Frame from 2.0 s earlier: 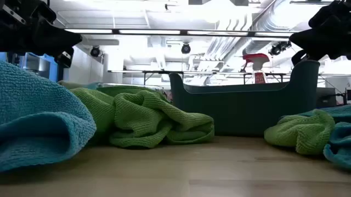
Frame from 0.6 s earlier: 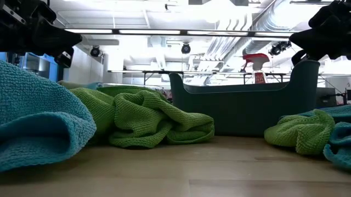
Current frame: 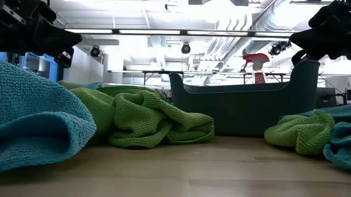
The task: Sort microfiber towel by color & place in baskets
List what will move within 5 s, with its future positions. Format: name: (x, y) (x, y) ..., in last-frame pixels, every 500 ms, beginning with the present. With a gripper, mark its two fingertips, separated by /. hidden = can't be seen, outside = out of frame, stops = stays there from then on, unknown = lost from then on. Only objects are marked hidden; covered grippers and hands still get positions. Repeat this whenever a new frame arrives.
robot's right gripper: (291, 39)/(291, 39) (291, 39)/(291, 39) (291, 39)/(291, 39) (283, 6)/(283, 6) (240, 0)/(240, 0) (185, 44)/(190, 48) (180, 89)/(194, 92) (182, 115)/(197, 116) (183, 123)/(197, 123) (180, 97)/(180, 97) (167, 37)/(167, 37)

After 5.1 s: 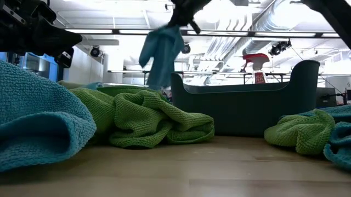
blue microfiber towel: (162, 55) (155, 43) (201, 28) (206, 14) (212, 11) (227, 51) (247, 76) (256, 93) (258, 98) stops
robot's right gripper: (167, 28)/(167, 28) (163, 11)/(163, 11) outside outside outside (222, 8)/(222, 8) (251, 62)/(251, 62) (243, 91)/(243, 91) (232, 100)/(248, 102) (229, 48)/(243, 58) (220, 4)/(226, 18)

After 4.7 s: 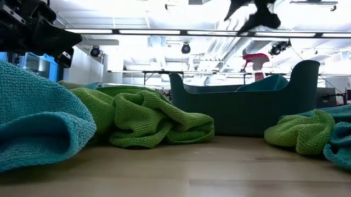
blue microfiber towel: (34, 118) (34, 118) (34, 118) (34, 118) (34, 118) (34, 119) (34, 122) (35, 128) (38, 133) (31, 95) (16, 22)
robot's right gripper: (225, 20)/(236, 34) (215, 0)/(221, 16) outside outside outside outside outside outside outside outside outside

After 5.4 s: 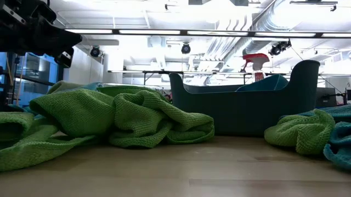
blue microfiber towel: (258, 99) (258, 99) (258, 99) (258, 99) (258, 99) (257, 99) (256, 101) (255, 102) (255, 104) (256, 107) (258, 107)
blue microfiber towel: hidden hidden (143, 3) (205, 11) (227, 30) (229, 47) (228, 57) (230, 71) (233, 89) (236, 98) (242, 101)
robot's right gripper: outside outside outside outside outside (247, 11)/(247, 11) (238, 12)/(238, 12) (221, 54)/(221, 54) (229, 88)/(229, 88) (233, 117)/(233, 117) (234, 123)/(239, 126)

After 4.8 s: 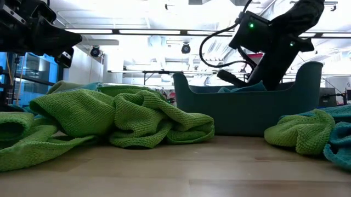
blue microfiber towel: (257, 108) (259, 107) (263, 105) stops
blue microfiber towel: hidden hidden hidden hidden hidden hidden hidden hidden hidden (268, 85) (251, 41)
dark teal plastic basket: (249, 107) (252, 107) (257, 107) stops
robot's right gripper: (237, 125)/(238, 126) (228, 115)/(243, 123) (232, 93)/(248, 100) (221, 46)/(235, 54) (252, 51)/(267, 52) (271, 95)/(286, 96) (272, 104)/(286, 105) (269, 111)/(282, 112) (276, 110)/(277, 110) (269, 74)/(269, 74) (248, 5)/(248, 5)

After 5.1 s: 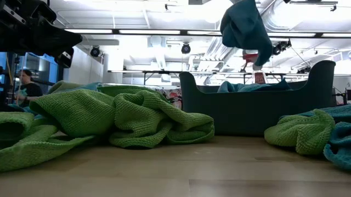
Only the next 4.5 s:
blue microfiber towel: (246, 99) (246, 99) (246, 99) (246, 99) (246, 100) (246, 101) (246, 103) (247, 106) hidden hidden
blue microfiber towel: (246, 30) (230, 31) (284, 33) (272, 39) (270, 65) (266, 73) (261, 81) (264, 90) (266, 97) (268, 96)
robot's right gripper: (246, 1)/(246, 1) outside outside outside (256, 36)/(256, 36) (266, 60)/(266, 60) (237, 96)/(237, 96) (244, 107)/(244, 107) (249, 126)/(249, 126) (242, 119)/(255, 124)

